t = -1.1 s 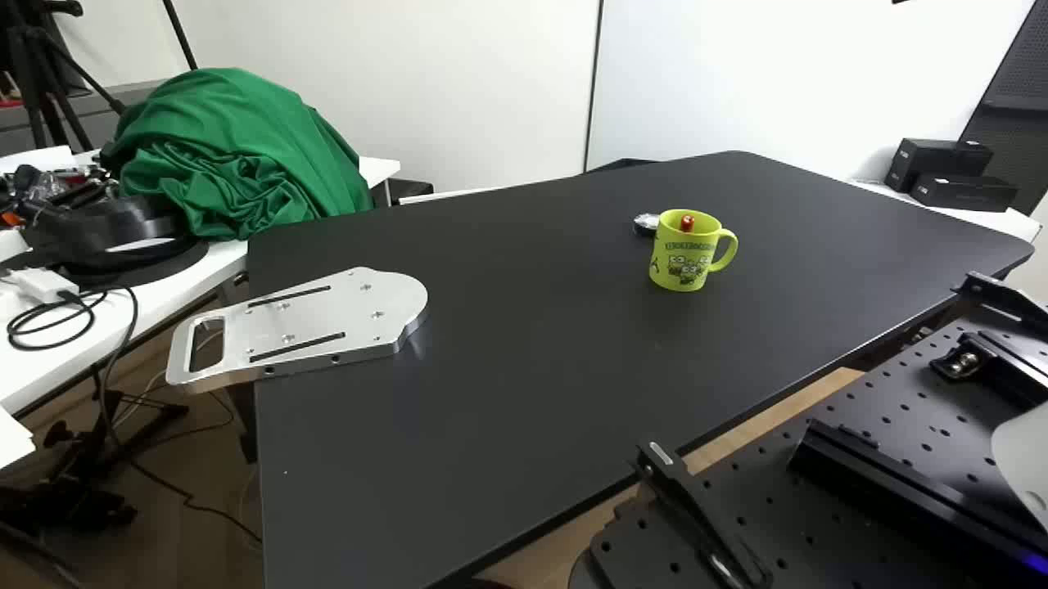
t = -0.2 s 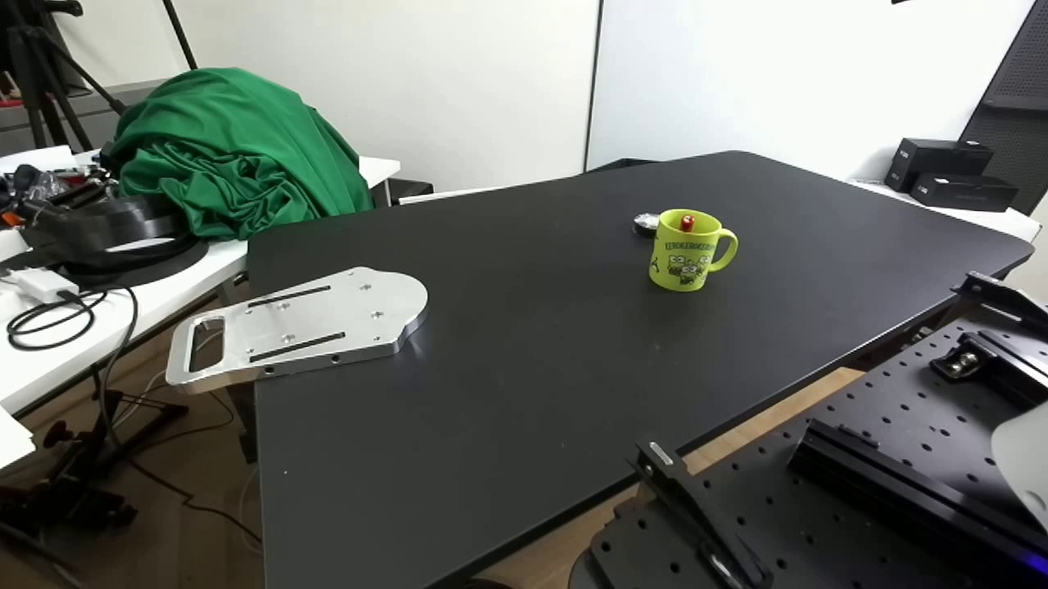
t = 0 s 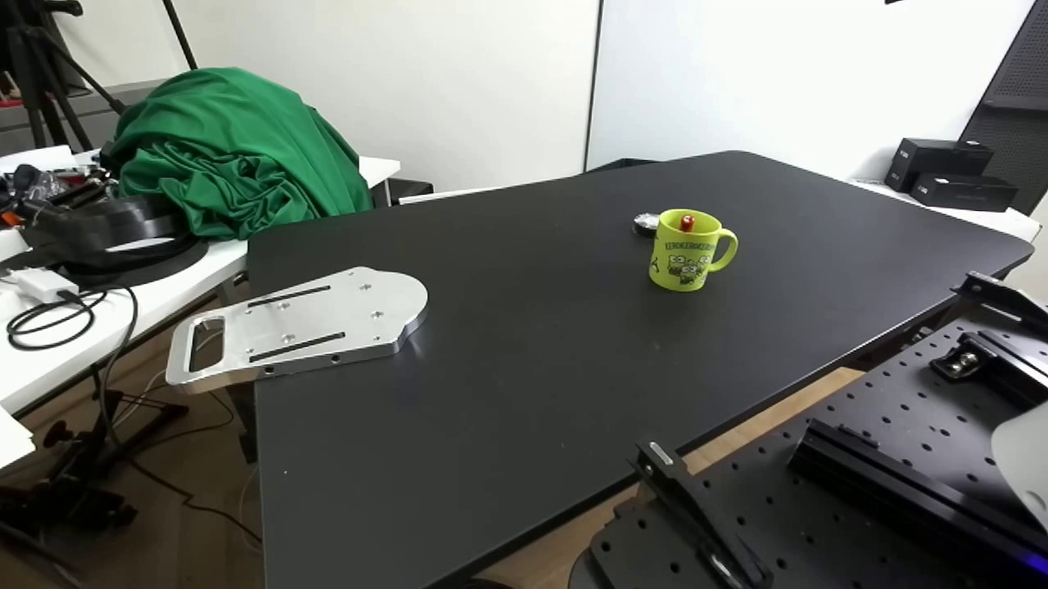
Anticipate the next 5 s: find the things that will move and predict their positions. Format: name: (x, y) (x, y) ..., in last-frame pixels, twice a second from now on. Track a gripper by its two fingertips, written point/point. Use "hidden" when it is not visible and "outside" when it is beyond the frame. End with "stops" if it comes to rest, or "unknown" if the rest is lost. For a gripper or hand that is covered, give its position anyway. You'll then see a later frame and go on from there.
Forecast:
gray marker with red cap: (680, 249) (680, 249) (680, 249) (680, 249) (680, 249) (680, 249) (680, 249) (680, 249) (680, 249) (678, 227) (676, 175)
gripper: outside outside/(828, 3) outside/(742, 23) (730, 65)/(670, 88) (710, 144)/(650, 158) (707, 194)/(645, 203) (715, 205)/(651, 211) (718, 217)/(654, 222) (707, 226)/(663, 229) (692, 227)/(677, 228) (693, 157)/(677, 157)

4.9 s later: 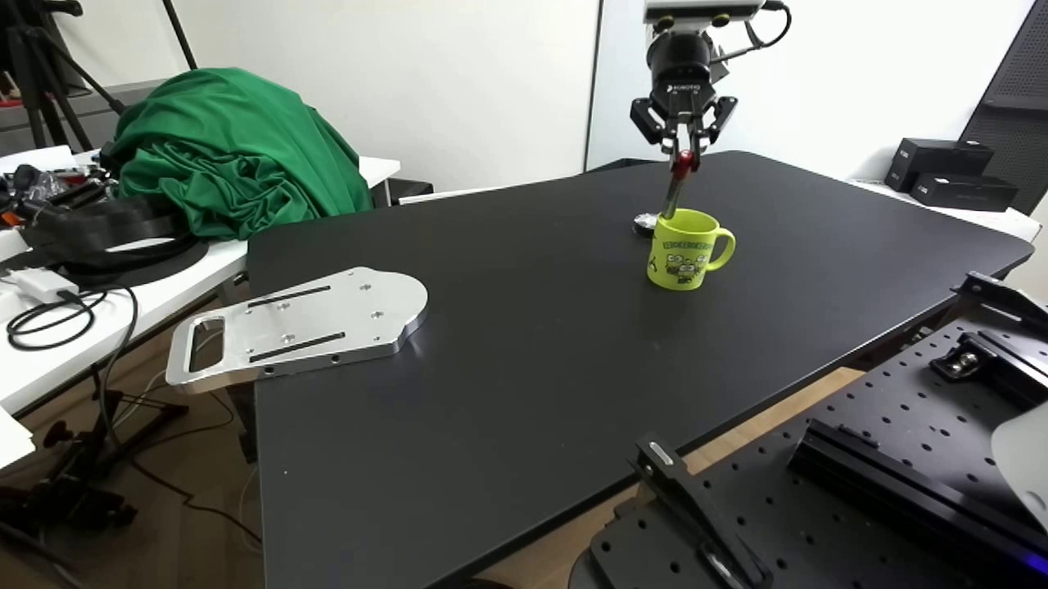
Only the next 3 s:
gray marker with red cap: (676, 187) (672, 101) (611, 108) (568, 176) (568, 238) (573, 268) (575, 276)
gripper: (692, 170)/(676, 170) (698, 77)/(681, 76) (643, 94)/(628, 95) (593, 183)/(580, 187) (597, 253)/(586, 258) (593, 273)/(577, 281) (588, 228)/(543, 246)

